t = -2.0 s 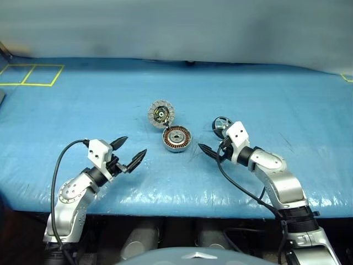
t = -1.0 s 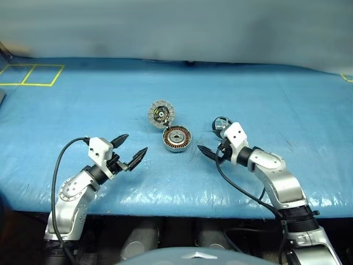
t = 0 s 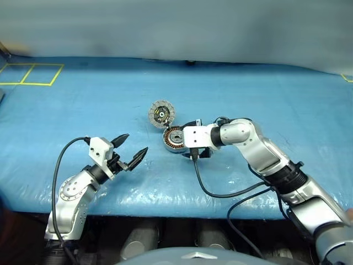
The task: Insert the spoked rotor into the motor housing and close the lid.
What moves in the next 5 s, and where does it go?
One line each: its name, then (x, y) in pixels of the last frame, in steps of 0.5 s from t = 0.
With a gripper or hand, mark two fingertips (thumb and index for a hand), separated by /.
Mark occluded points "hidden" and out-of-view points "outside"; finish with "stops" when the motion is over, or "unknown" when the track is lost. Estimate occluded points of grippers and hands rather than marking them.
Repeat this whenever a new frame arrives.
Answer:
motor housing with copper coils: (177, 139) (177, 139) (177, 139) (178, 144) (178, 151) stops
round motor lid: (162, 114) (161, 114) (161, 114) (166, 117) (170, 122) stops
small dark ring washer: hidden (208, 152) (208, 152) (208, 152) hidden hidden (208, 152) (208, 152) (199, 139) (196, 135) (196, 135)
right gripper: (180, 154)/(180, 128) (180, 160)/(179, 133) (179, 158)/(178, 132) (178, 159)/(179, 137) (173, 166)/(178, 142) (162, 164)/(175, 140) (188, 155)/(203, 137) (201, 155)/(215, 141) (203, 157)/(218, 143) (199, 153)/(214, 141) (193, 144)/(209, 134)
hand on the right: (347, 212)/(349, 220) outside outside outside outside outside outside (208, 125)/(203, 121) (199, 134)/(194, 136) (223, 101)/(218, 98) outside

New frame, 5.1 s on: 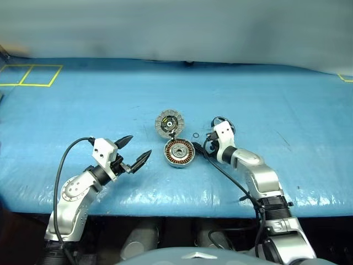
small dark ring washer: (196, 135) (196, 135) (196, 135) (199, 137) (189, 143) (180, 148) stops
left gripper: (133, 136)/(152, 150) (133, 137)/(151, 151) (132, 137)/(151, 151) (134, 139)/(152, 153) (137, 144)/(154, 160) (141, 149)/(156, 166) stops
right gripper: (192, 142)/(208, 133) (189, 139)/(202, 131) (192, 137)/(196, 133) (196, 139)/(199, 136) (187, 144)/(189, 141) (177, 150)/(180, 146) (176, 151)/(178, 147) (176, 151)/(179, 147) (175, 153)/(181, 145) (175, 151)/(181, 144) (177, 147)/(179, 145)

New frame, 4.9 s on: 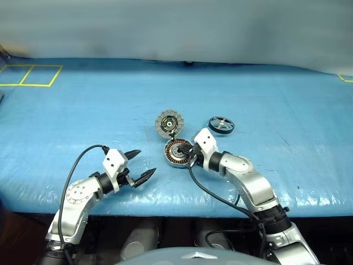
right gripper: (177, 147)/(179, 145) (179, 147)/(180, 145) (180, 149)/(182, 146) (181, 149)/(183, 147) (181, 150)/(183, 147) (181, 150)/(183, 148) (183, 150)/(185, 147) (184, 144)/(185, 142) (183, 148)/(185, 145) (181, 150)/(183, 147) (175, 153)/(176, 150)

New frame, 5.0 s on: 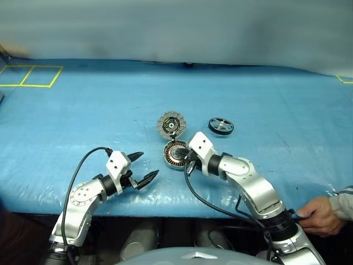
spoked rotor: (221, 126) (221, 126) (221, 126) (221, 126) (221, 126) (221, 126) (223, 128) (220, 129) (212, 129) (187, 142) (180, 149)
right gripper: (175, 153)/(176, 150) (181, 150)/(183, 148) (179, 152)/(181, 150) (180, 152)/(182, 150) (206, 133)/(208, 130) (221, 123)/(223, 120) (224, 134)/(227, 131) (222, 138)/(224, 135) (214, 137)/(217, 135) (192, 150)/(194, 147) (187, 156)/(188, 153)
hand on the right: (297, 213)/(299, 222) (298, 214)/(301, 222) (298, 214)/(301, 222) (298, 214)/(301, 222) (307, 209)/(310, 219) (312, 206)/(316, 218) (312, 208)/(316, 219) (309, 208)/(313, 219) (311, 209)/(314, 220) (308, 208)/(312, 220) (306, 211)/(311, 221)
hand on the left: outside outside outside outside outside (5, 94)/(1, 102) (8, 114)/(1, 122) (13, 123)/(6, 137) outside outside outside

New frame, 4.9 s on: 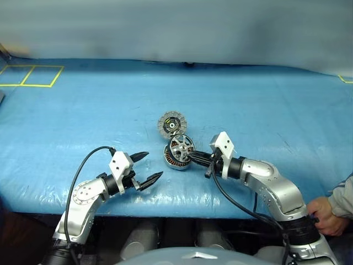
round motor lid: (172, 125) (172, 125) (172, 125) (172, 125) (172, 125) (172, 125) (172, 125) (173, 125) (173, 125) (183, 132) (184, 145)
left gripper: (149, 152)/(163, 172) (148, 152)/(163, 171) (148, 152)/(163, 170) (148, 151)/(163, 170) (148, 151)/(163, 170) (147, 150)/(162, 169) (138, 136)/(151, 147) (138, 114)/(141, 115) (162, 113)/(164, 115) (181, 121)/(183, 124) (184, 138)/(185, 140)
right gripper: (187, 156)/(189, 152) (186, 158)/(187, 154) (186, 157)/(188, 154) (182, 157)/(184, 152) (174, 155)/(175, 152) (174, 154)/(176, 152) (180, 152)/(182, 149) (186, 151)/(187, 149) (187, 150)/(188, 149) (191, 150)/(192, 148) (200, 145)/(201, 143)
hand on the right: (307, 210)/(311, 220) (304, 213)/(309, 222) (304, 213)/(309, 222) (302, 213)/(306, 223) (298, 214)/(301, 223) (298, 214)/(300, 223) (298, 214)/(302, 223) (299, 214)/(303, 224) (300, 214)/(303, 222) (302, 214)/(304, 223) (306, 211)/(309, 222)

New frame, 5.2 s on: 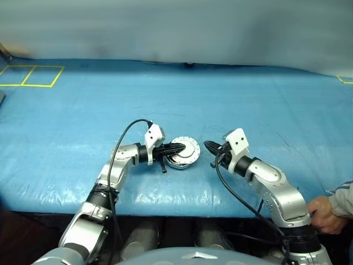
round motor lid: (185, 150) (184, 150) (185, 150) (184, 150) (182, 151) (180, 151) (178, 151) (177, 151) stops
left gripper: (185, 145)/(185, 147) (173, 135)/(174, 138) (160, 150)/(161, 152) (156, 150)/(157, 152) (154, 151)/(155, 153) (153, 152)/(154, 154) (153, 152)/(154, 155) (156, 153)/(157, 156) (160, 155)/(161, 157) stops
right gripper: (204, 143)/(205, 141) (194, 143)/(197, 139) (178, 149)/(190, 136) (174, 154)/(188, 139) (174, 153)/(186, 140) (171, 153)/(184, 140) (170, 153)/(183, 141) (168, 153)/(182, 141) stops
hand on the right: (307, 210)/(311, 221) (302, 213)/(305, 222) (298, 214)/(301, 223) stops

